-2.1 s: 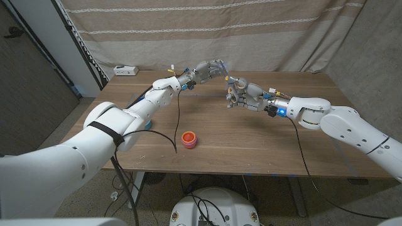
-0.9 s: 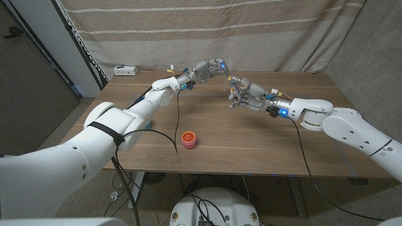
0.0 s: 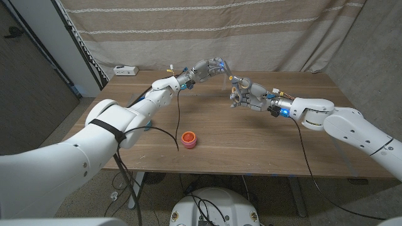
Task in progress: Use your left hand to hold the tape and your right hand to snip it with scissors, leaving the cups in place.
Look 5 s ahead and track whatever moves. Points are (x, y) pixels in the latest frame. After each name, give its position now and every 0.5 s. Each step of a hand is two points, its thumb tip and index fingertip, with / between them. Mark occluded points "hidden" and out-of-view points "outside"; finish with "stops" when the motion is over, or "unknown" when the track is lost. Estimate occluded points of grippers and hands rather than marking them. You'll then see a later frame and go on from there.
left robot hand: (220, 63)/(223, 65) (220, 63)/(223, 64) (220, 62)/(223, 64) (220, 62)/(222, 63) (219, 61)/(222, 62) (219, 60)/(222, 61) (219, 59)/(222, 60) (218, 57)/(221, 58) stops

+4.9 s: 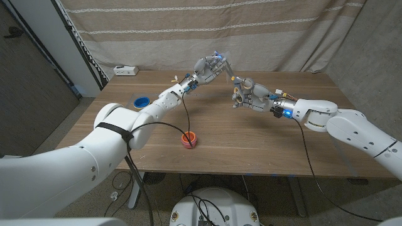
grey-handled scissors: (236, 82) (236, 82) (238, 81) (239, 81) (239, 80) (239, 80) (239, 80) (239, 81) (240, 81) (242, 80) (243, 79)

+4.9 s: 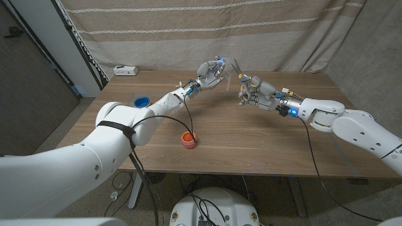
left robot hand: (220, 62)/(224, 61) (222, 64)/(227, 62) (224, 65)/(229, 63) (224, 65)/(229, 63) (224, 65)/(228, 63) (225, 67)/(229, 65) (226, 68)/(230, 67) stops

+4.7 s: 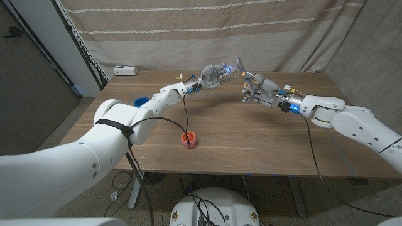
clear tape strip: (236, 70) (236, 69) (236, 69) (236, 68) (234, 69) (233, 69) (231, 69) (230, 72) (230, 78) (229, 80) (228, 80)
left robot hand: (226, 70)/(231, 68) (226, 71)/(231, 70) (227, 72)/(231, 70) (226, 72)/(231, 70) (226, 73)/(231, 71) (226, 74)/(231, 72) (226, 75)/(231, 73) (224, 76)/(229, 74) (223, 78)/(227, 76) (221, 78)/(225, 77) (219, 77)/(223, 76)

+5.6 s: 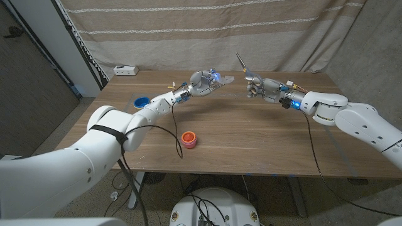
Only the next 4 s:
clear tape strip: (225, 79) (222, 77) (221, 76) (219, 76) (218, 77) (217, 78) stops
left robot hand: (215, 77)/(219, 75) (211, 76)/(215, 74) (210, 75)/(215, 73) (209, 75)/(213, 73) (209, 75)/(213, 73) (207, 76)/(212, 74) (206, 77)/(211, 75) stops
right robot hand: (254, 80)/(248, 85) (254, 80)/(248, 85) (254, 79)/(247, 85) (254, 78)/(246, 85) (253, 79)/(244, 87) (252, 79)/(242, 87) (252, 79)/(241, 86) stops

